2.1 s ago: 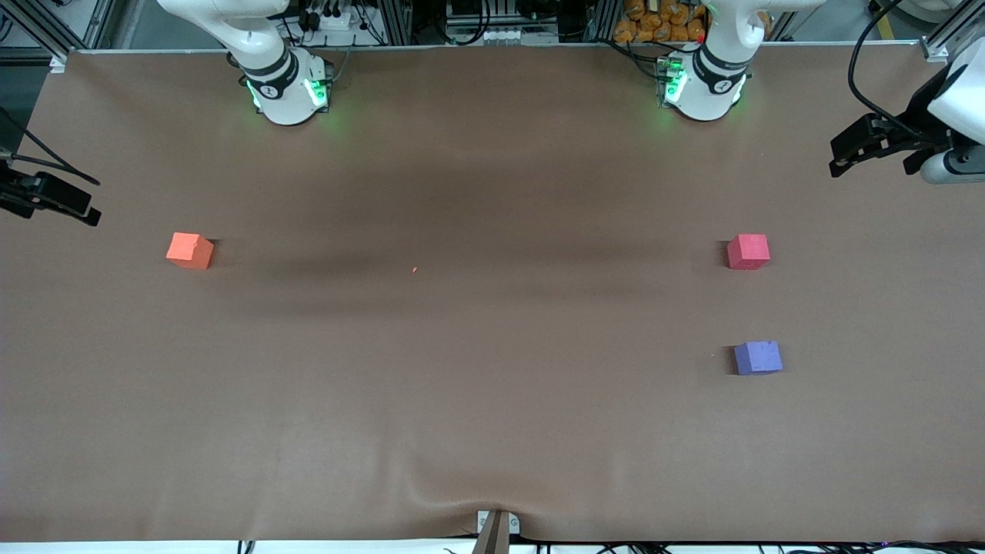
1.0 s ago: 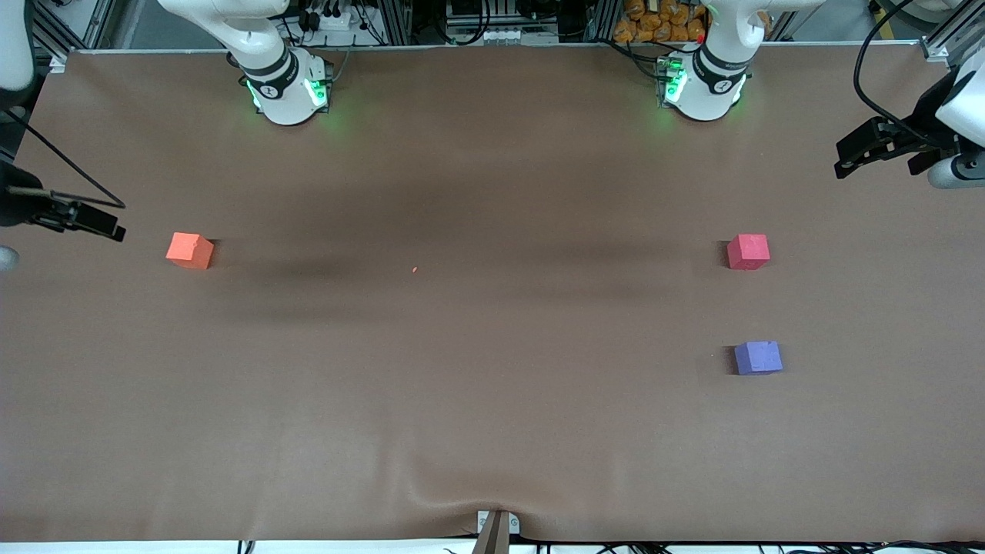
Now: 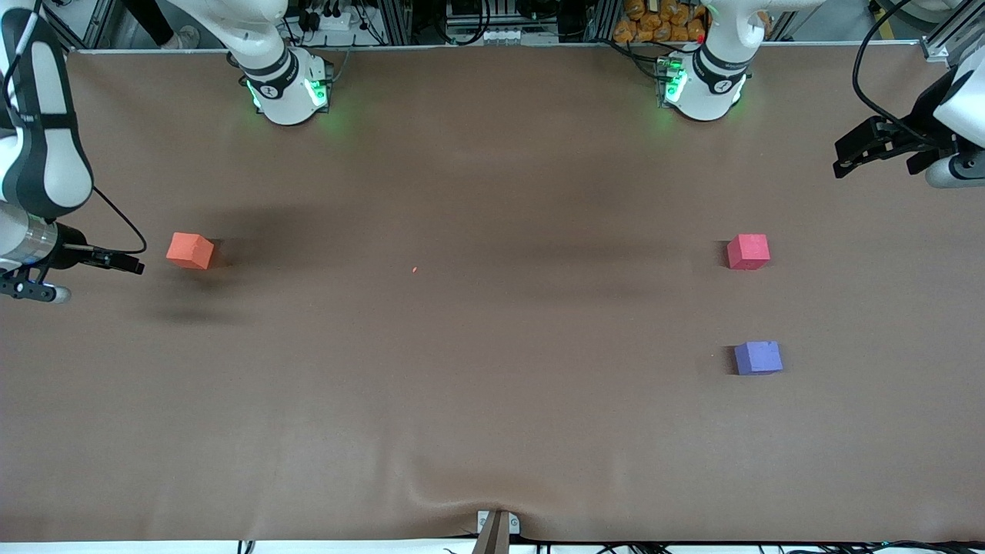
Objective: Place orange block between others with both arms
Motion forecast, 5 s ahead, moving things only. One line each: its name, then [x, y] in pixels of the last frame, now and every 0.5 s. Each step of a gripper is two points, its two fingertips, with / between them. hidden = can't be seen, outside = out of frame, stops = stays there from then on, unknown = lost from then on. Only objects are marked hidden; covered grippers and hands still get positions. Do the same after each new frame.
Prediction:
orange block: [191, 251] [191, 251] [191, 251] [192, 251] [212, 263] [297, 301] [407, 301] [467, 302] [481, 298] [495, 294] [494, 292]
robot's left gripper: [839, 173]/[906, 169] [839, 173]/[907, 168] [839, 173]/[907, 168] [839, 173]/[907, 168] [839, 173]/[907, 168] [839, 173]/[906, 168] [836, 172]/[903, 168] [835, 173]/[902, 169] [828, 178]/[894, 174] [783, 197]/[847, 199] [649, 240]/[707, 247]
robot's right gripper: [100, 262]/[141, 270] [132, 266]/[169, 271] [165, 254]/[198, 260] [179, 247]/[208, 249] [193, 257]/[213, 255] [288, 301]/[309, 290] [405, 294]/[426, 288] [464, 295]/[486, 295] [484, 285]/[511, 287] [472, 290]/[513, 294] [347, 310]/[392, 317]

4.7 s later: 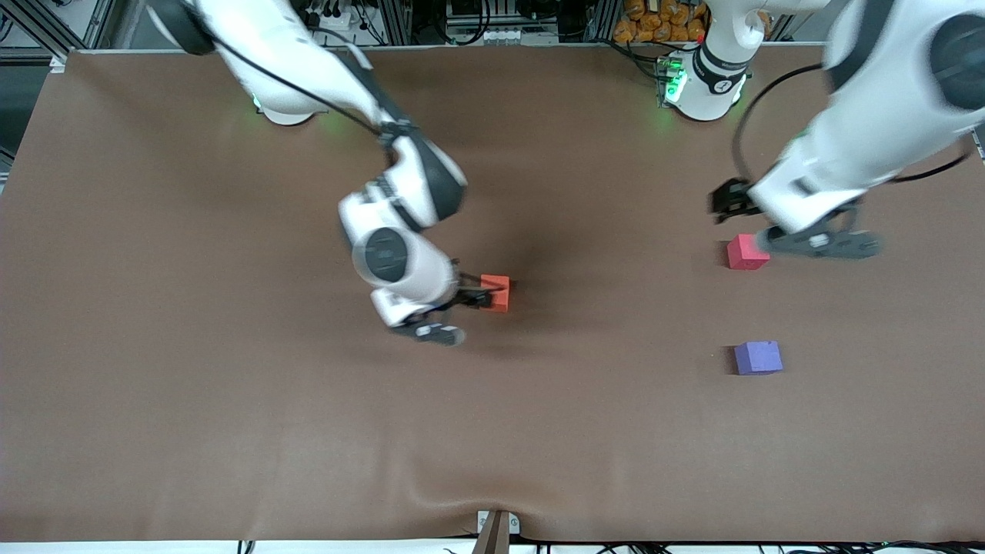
orange block: [494, 292] [494, 292] [494, 292] [494, 292] [494, 292] [494, 292] [494, 292] [494, 292] [514, 305] [600, 320] [708, 316]
robot's left gripper: [719, 219]/[780, 223] [596, 250]/[652, 257] [508, 271]/[558, 275] [475, 281]/[520, 278] [471, 290]/[514, 285] [472, 287]/[514, 288] [473, 292]/[513, 293] [475, 296]/[508, 298] [483, 306]/[507, 307] [578, 324]/[607, 322] [694, 325]/[725, 322]
robot's right gripper: [441, 293]/[483, 300] [284, 313]/[330, 317] [188, 277]/[238, 280] [123, 245]/[177, 248] [88, 212]/[147, 215] [64, 193]/[126, 193] [52, 180]/[115, 180] [27, 170]/[91, 174] [47, 185]/[109, 188] stops

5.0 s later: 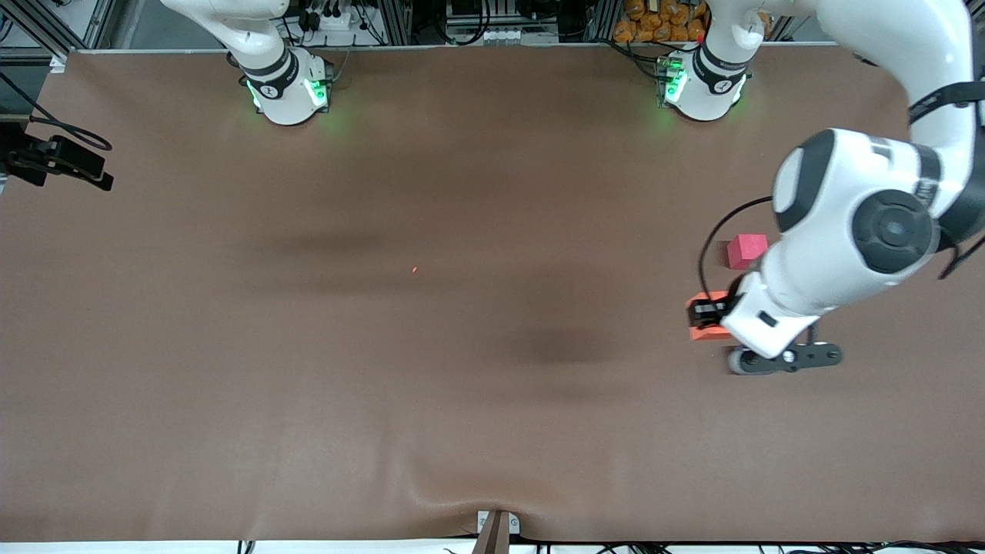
orange block: [711, 315] [764, 301] [786, 299] [774, 300] [761, 302] [753, 303] [751, 303] [755, 305] stops
robot's left gripper: [696, 324]/[728, 322] [752, 309]/[781, 305] [773, 306]/[800, 304] [757, 303]/[782, 302] [747, 304]/[770, 303] [740, 307]/[763, 306] [740, 306]/[762, 306] [743, 308]/[765, 307] [751, 320]/[792, 319] [777, 324]/[823, 323] [831, 304]/[886, 303]

